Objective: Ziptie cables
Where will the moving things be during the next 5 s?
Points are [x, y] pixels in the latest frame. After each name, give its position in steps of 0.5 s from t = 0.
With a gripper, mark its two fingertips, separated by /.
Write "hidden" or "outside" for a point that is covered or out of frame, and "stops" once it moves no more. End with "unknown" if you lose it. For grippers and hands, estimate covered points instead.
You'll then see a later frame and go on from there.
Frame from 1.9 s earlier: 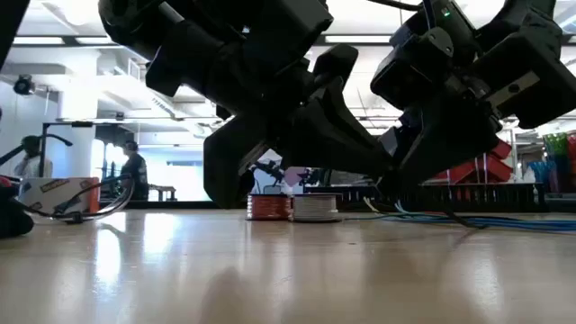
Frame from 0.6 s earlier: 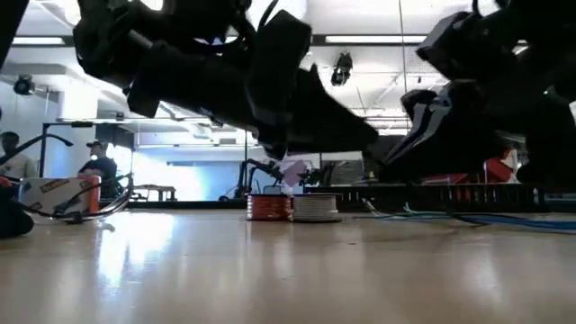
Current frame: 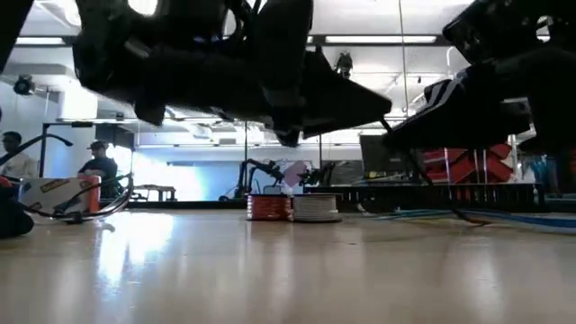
black zip tie: [434, 189] [434, 184] [434, 187] [435, 193] [437, 195] [441, 194] [444, 192] [447, 190] [450, 189] [449, 192] [445, 196]
left gripper: [392, 103]/[389, 111] [414, 96]/[411, 103] [421, 109]/[418, 117] [423, 127]/[420, 135] [429, 136]/[425, 145] [439, 133]/[435, 142] [449, 130]/[446, 138] [454, 127]/[451, 135] [458, 125]/[454, 134] [460, 138]/[457, 145] [457, 150]/[454, 157]
right gripper: [383, 138]/[386, 146] [387, 129]/[391, 136] [394, 133]/[399, 140] [403, 140]/[407, 148] [409, 146]/[413, 154] [413, 151]/[416, 158] [416, 156]/[420, 163] [419, 158]/[422, 165] [419, 155]/[423, 164] [442, 150]/[451, 166] [454, 169]/[475, 184]

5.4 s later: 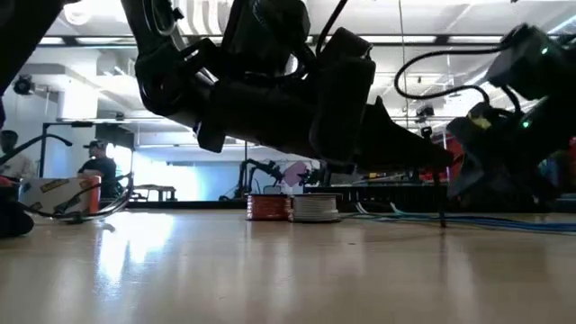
black zip tie: [441, 198] [442, 197] [445, 198] [454, 204] [462, 209] [462, 211] [461, 212] [460, 212] [459, 213] stops
right gripper: [448, 195]/[481, 205] [439, 197]/[464, 206] [435, 199]/[452, 208] [447, 202]/[466, 213] [455, 202]/[493, 211] [470, 203]/[488, 209] [506, 207]/[522, 211] [535, 211]/[554, 215] [513, 213]/[531, 218] [483, 209]/[499, 218] [480, 207]/[492, 217]

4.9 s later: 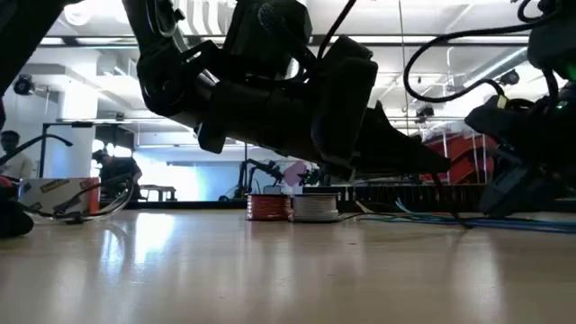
black zip tie: [456, 215] [455, 216] [455, 216] [455, 216] [455, 216] [455, 216] [456, 214] [455, 208] [450, 199] [449, 192] [449, 186]
left gripper: [451, 161]/[447, 169] [450, 163]/[446, 171] [450, 163]/[446, 171] [450, 163]/[446, 171] [450, 163]/[446, 171] [450, 163]/[446, 171] [450, 163]/[446, 171] [449, 164]/[445, 172] [446, 167]/[442, 176] [444, 171]/[441, 180] [443, 175]/[439, 184]
right gripper: [481, 210]/[491, 217] [476, 198]/[495, 215] [477, 200]/[495, 215] [479, 201]/[495, 214] [476, 202]/[493, 213] [469, 203]/[489, 213] [454, 206]/[472, 212] [450, 201]/[459, 208] [447, 195]/[454, 205] [447, 192]/[453, 202] [448, 189]/[452, 197]

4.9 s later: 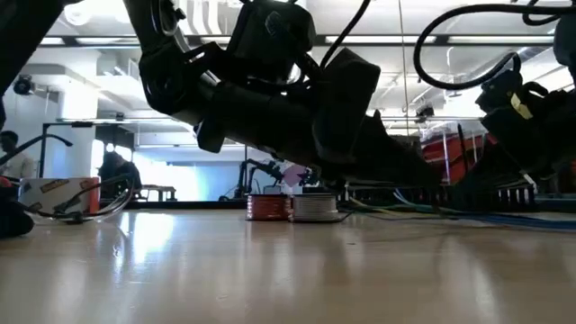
black zip tie: [449, 186] [449, 184] [446, 190] [446, 190] [446, 189] [450, 185] [441, 168] [452, 165] stops
bundle of multicolored wires: [466, 215] [465, 211] [464, 219] [464, 220] [463, 219] [462, 219] [459, 209] stops
left gripper: [443, 175]/[439, 184] [444, 176]/[440, 184] [445, 175]/[441, 184] [445, 176]/[441, 184] [444, 168]/[441, 176] [444, 147]/[441, 156] [439, 115]/[437, 126] [464, 107]/[463, 118] stops
right gripper: [448, 191]/[453, 199] [445, 182]/[450, 190] [445, 168]/[450, 176] [448, 168]/[452, 177] [445, 175]/[449, 183] [437, 178]/[441, 186] [423, 161]/[427, 169] [425, 155]/[428, 163] stops

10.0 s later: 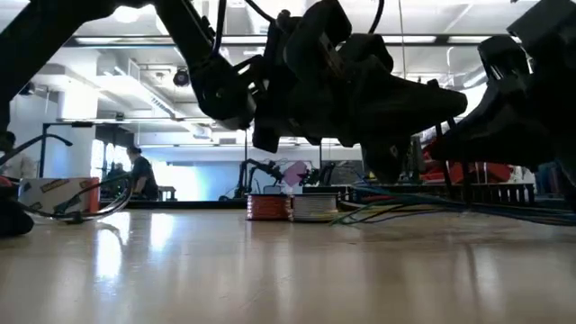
black zip tie: [455, 157] [455, 150] [451, 138] [448, 127] [446, 140] [447, 146] [450, 152] stops
bundle of multicolored wires: [454, 205] [452, 199] [449, 192] [444, 185] [445, 207] [446, 222] stops
left gripper: [466, 96]/[465, 108] [467, 95]/[465, 107] [467, 94]/[465, 107] [465, 89]/[463, 101] [468, 115]/[465, 126] [472, 126]/[469, 136] [474, 134]/[472, 144] [475, 133]/[472, 143] [476, 134]/[473, 144] [478, 134]/[474, 144] [481, 130]/[477, 141]
right gripper: [428, 148]/[433, 157] [425, 141]/[430, 150] [424, 124]/[428, 134] [426, 92]/[430, 103] [429, 93]/[443, 113] [472, 134]/[504, 149] [474, 166]/[480, 170] [469, 159]/[473, 167] [457, 127]/[462, 138] [448, 94]/[450, 115] [443, 76]/[446, 101]

